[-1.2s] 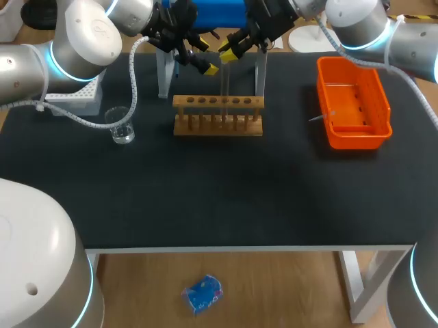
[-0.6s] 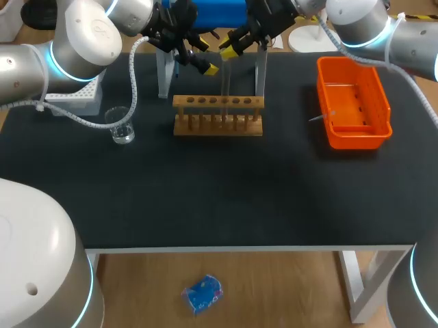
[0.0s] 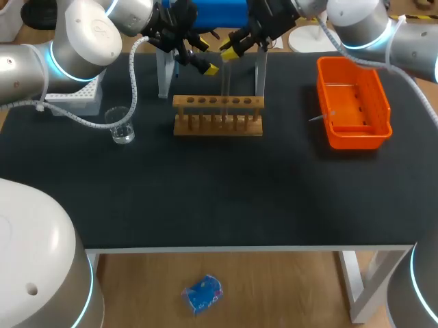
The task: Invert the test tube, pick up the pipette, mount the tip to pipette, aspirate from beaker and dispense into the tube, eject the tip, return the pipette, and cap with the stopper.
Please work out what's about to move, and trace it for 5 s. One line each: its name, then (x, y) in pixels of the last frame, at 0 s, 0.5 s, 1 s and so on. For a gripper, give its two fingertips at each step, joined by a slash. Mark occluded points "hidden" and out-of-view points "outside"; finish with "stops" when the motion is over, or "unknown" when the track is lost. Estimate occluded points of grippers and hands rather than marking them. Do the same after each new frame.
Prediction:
robot's right gripper: (220, 58)/(219, 53) (221, 59)/(220, 54) (222, 64)/(221, 60) (222, 66)/(221, 62) (222, 68)/(220, 64) (222, 70)/(220, 66) (224, 74)/(221, 66) (225, 79)/(219, 58) (226, 64)/(221, 47) (223, 56)/(223, 54) (220, 55)/(220, 55)

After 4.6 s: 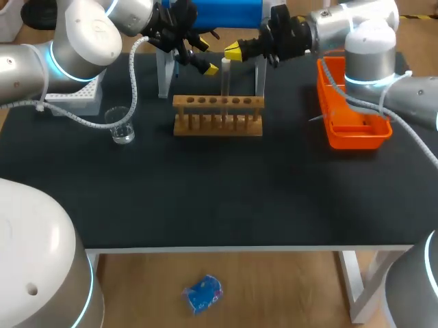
robot's right gripper: (222, 55)/(222, 55) (220, 55)/(220, 55) (220, 56)/(220, 56) (219, 57)/(219, 57) (218, 59)/(218, 58) (218, 59)/(218, 59) (218, 58)/(218, 58) (220, 53)/(220, 53) (227, 48)/(227, 47) (246, 57)/(244, 49) (253, 66)/(250, 45)

